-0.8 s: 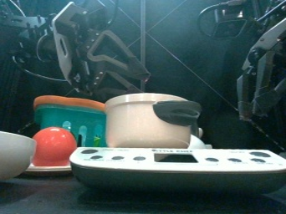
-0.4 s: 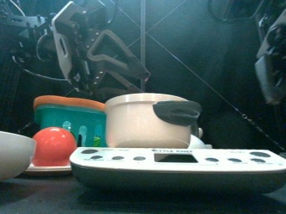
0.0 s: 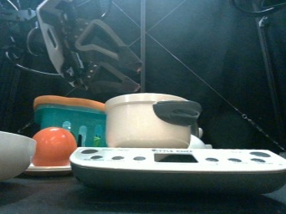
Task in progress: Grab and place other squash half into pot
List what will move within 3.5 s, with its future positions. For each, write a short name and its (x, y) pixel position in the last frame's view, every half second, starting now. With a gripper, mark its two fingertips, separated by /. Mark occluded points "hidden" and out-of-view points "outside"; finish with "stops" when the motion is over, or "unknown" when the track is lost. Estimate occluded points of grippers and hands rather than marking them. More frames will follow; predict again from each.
orange toy squash half: hidden hidden hidden hidden (268, 89) (180, 80) (154, 92) hidden
left gripper: (140, 67)/(138, 88) (128, 66)/(128, 87) (116, 68)/(117, 89) (104, 70)/(106, 92) (103, 71)/(106, 93) (100, 77)/(103, 98) stops
right gripper: outside outside outside outside (253, 105)/(264, 97) (172, 90)/(179, 87) (151, 98)/(157, 96) (147, 103)/(160, 106)

